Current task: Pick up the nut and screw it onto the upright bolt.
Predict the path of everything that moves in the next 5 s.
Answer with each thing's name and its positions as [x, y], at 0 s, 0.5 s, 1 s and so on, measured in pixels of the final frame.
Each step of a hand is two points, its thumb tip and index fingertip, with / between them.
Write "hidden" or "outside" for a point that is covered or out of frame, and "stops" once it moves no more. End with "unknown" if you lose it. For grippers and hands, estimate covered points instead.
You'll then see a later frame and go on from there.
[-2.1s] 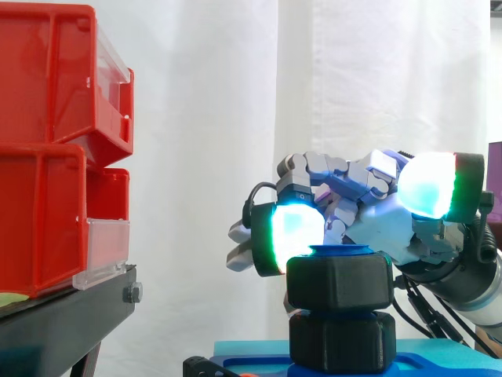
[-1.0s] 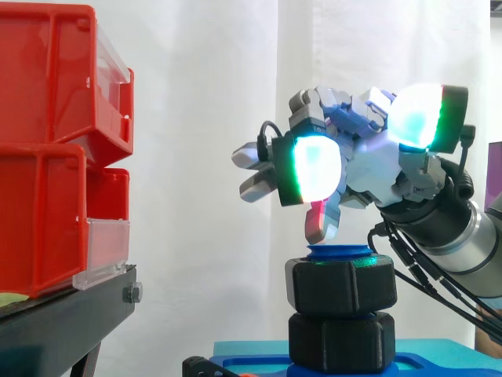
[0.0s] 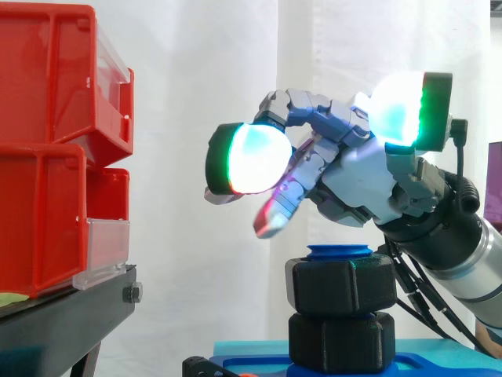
robot hand with glowing fingertips: [394, 104]/[257, 160] [412, 137]/[236, 157] [433, 169]/[228, 167] [445, 190]/[236, 189] [439, 185]/[237, 197] [435, 157]/[239, 193] [421, 200]/[239, 240] [415, 197]/[247, 264] [420, 199]/[264, 269] [425, 192]/[287, 266] [425, 177]/[302, 252]

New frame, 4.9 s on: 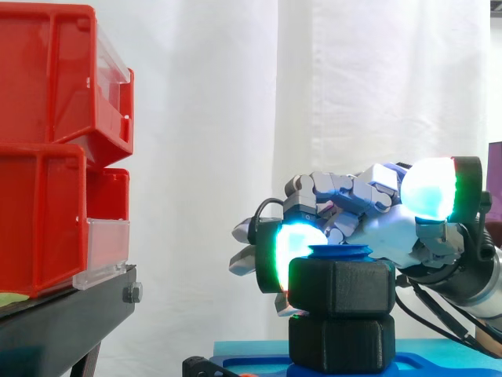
robot hand with glowing fingertips: [426, 185]/[303, 260] [420, 148]/[296, 218] [411, 161]/[261, 235] [414, 187]/[266, 266] [413, 197]/[283, 278] [416, 199]/[302, 275] [415, 155]/[282, 223] [417, 161]/[254, 224] [428, 192]/[253, 259] [427, 196]/[265, 263] [427, 199]/[278, 268]

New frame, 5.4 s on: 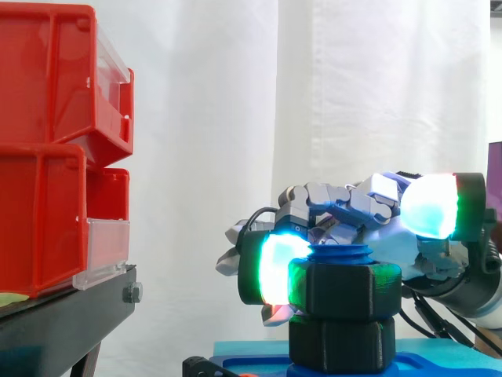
robot hand with glowing fingertips: [427, 202]/[289, 271] [427, 198]/[279, 267] [428, 195]/[269, 263] [429, 192]/[260, 259] [430, 197]/[266, 263] [428, 199]/[283, 267] [428, 200]/[305, 269] [430, 186]/[303, 251] [433, 163]/[284, 223] [433, 170]/[264, 232] [432, 186]/[257, 255]

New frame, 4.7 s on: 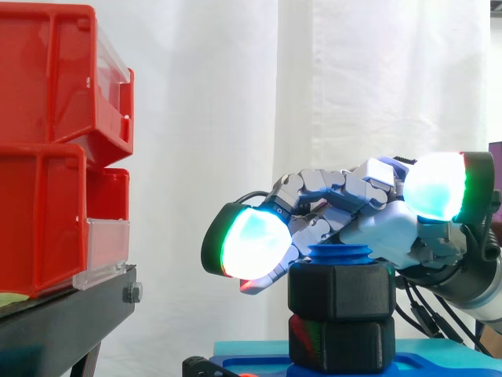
robot hand with glowing fingertips: [432, 181]/[256, 246] [431, 189]/[258, 262] [431, 201]/[286, 274] [431, 214]/[315, 287] [430, 188]/[311, 261] [432, 161]/[279, 227] [429, 164]/[250, 224] [428, 192]/[244, 257] [428, 204]/[252, 276] [423, 206]/[276, 281] [425, 209]/[290, 282]

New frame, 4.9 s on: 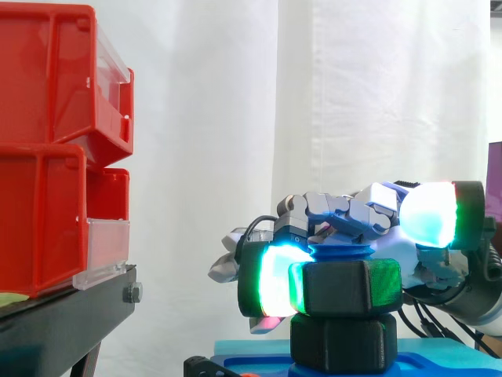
robot hand with glowing fingertips: [426, 210]/[289, 283] [424, 199]/[299, 276] [424, 178]/[302, 250] [418, 169]/[259, 231] [397, 190]/[237, 266] [404, 212]/[257, 294] [405, 210]/[276, 292] [404, 210]/[283, 295] [403, 203]/[288, 292] [403, 189]/[288, 282] [404, 184]/[279, 273]

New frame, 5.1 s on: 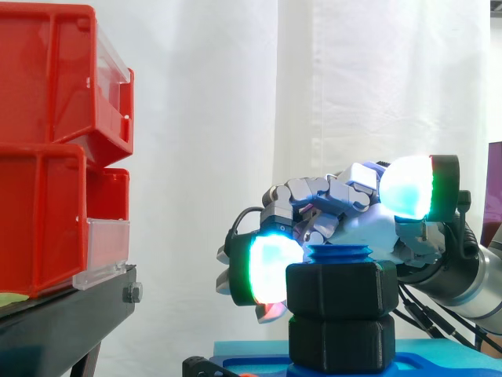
robot hand with glowing fingertips: [404, 183]/[278, 271] [405, 179]/[247, 255] [398, 169]/[225, 262] [400, 175]/[237, 273] [401, 183]/[260, 279] [406, 194]/[265, 283] [406, 203]/[271, 285] [406, 211]/[278, 288] [405, 217]/[286, 297] [407, 221]/[290, 301] [409, 221]/[290, 301]

